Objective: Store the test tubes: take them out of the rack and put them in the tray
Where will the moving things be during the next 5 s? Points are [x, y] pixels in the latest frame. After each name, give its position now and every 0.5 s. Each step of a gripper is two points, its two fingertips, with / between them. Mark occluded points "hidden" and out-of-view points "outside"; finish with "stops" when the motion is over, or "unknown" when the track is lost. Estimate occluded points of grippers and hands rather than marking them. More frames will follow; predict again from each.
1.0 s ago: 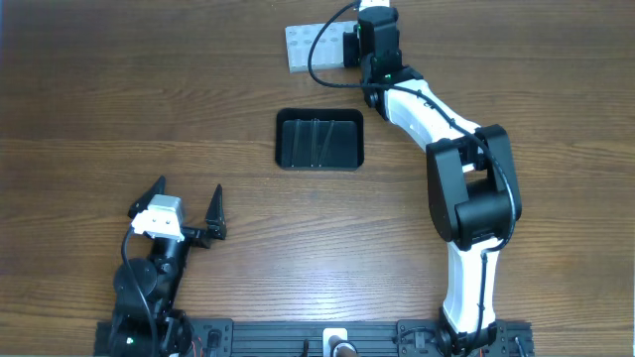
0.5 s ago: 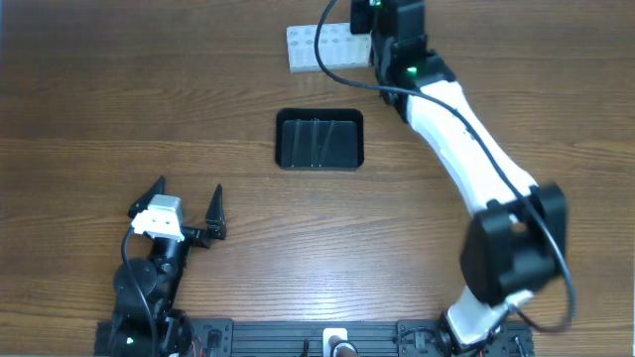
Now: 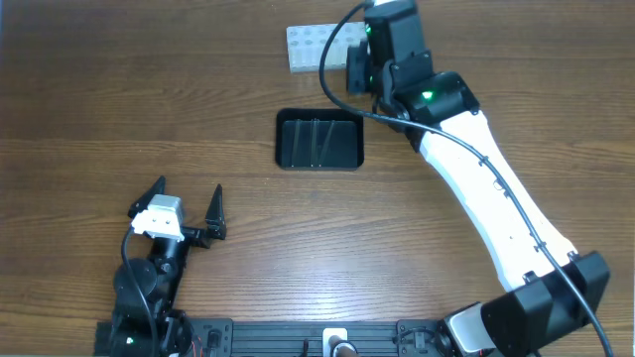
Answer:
clear test tube: hidden [350, 127] [348, 137] [347, 145] stops
right gripper: [371, 71]/[379, 70] [350, 111]/[357, 112] [347, 122]/[354, 122] [346, 130]/[353, 130] [363, 84]/[403, 84] [392, 56]/[453, 55] [459, 101]/[500, 98] [468, 141]/[523, 152] [468, 162]/[528, 177] [463, 172]/[524, 187] [451, 176]/[511, 185]

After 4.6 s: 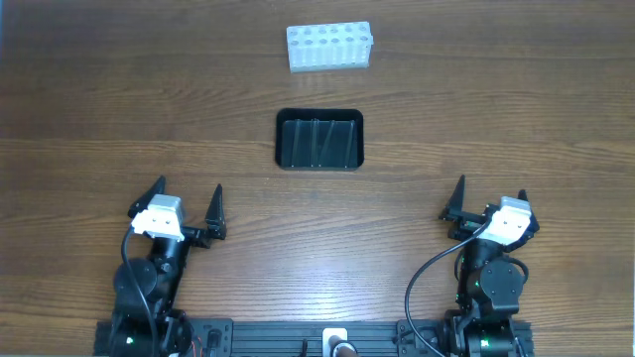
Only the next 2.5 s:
right gripper: [462, 175]/[523, 189] [448, 177]/[508, 184] [437, 178]/[496, 180] stops

